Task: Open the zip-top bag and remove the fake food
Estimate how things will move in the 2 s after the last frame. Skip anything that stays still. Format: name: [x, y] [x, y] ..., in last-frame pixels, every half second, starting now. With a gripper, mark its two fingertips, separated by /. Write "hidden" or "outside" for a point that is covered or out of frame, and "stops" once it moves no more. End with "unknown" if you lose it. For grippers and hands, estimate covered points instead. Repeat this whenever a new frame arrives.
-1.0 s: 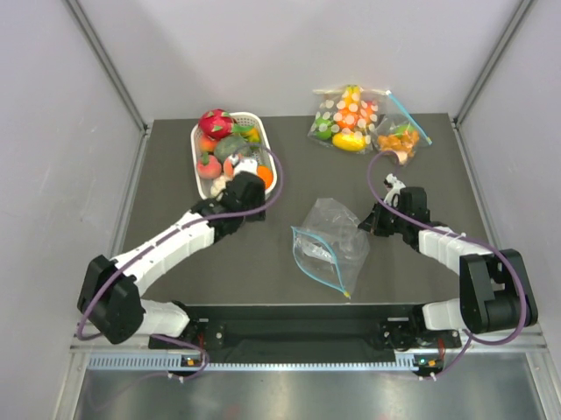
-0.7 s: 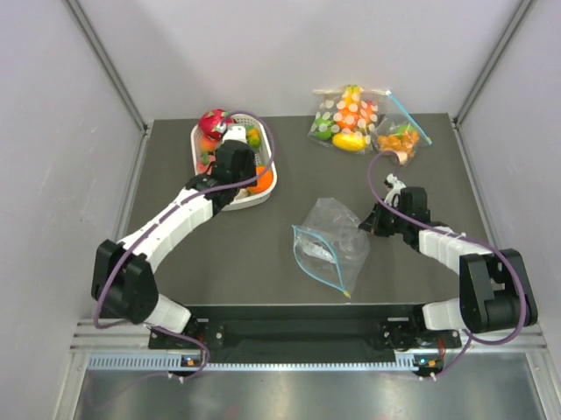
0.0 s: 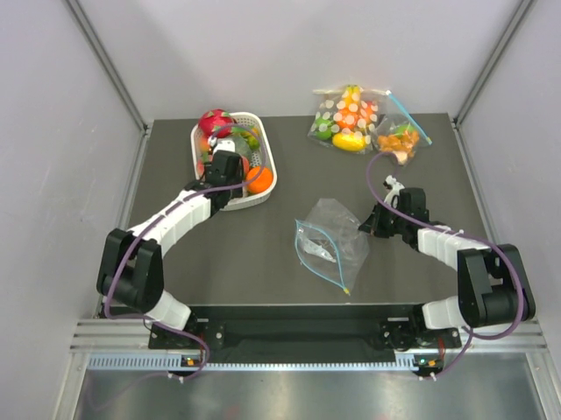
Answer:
clear zip-top bag with blue seal: [332, 243] [332, 243] [334, 239] [335, 234] [336, 232]
robot's left gripper: [218, 189]/[234, 188] [212, 189]/[234, 188] [205, 182]/[235, 180] [196, 172]/[228, 171] [192, 177]/[225, 174]
robot's right gripper: [360, 228]/[360, 228] [360, 228]/[360, 228] [360, 220]/[360, 220] [358, 192]/[379, 194] [386, 170]/[417, 171]

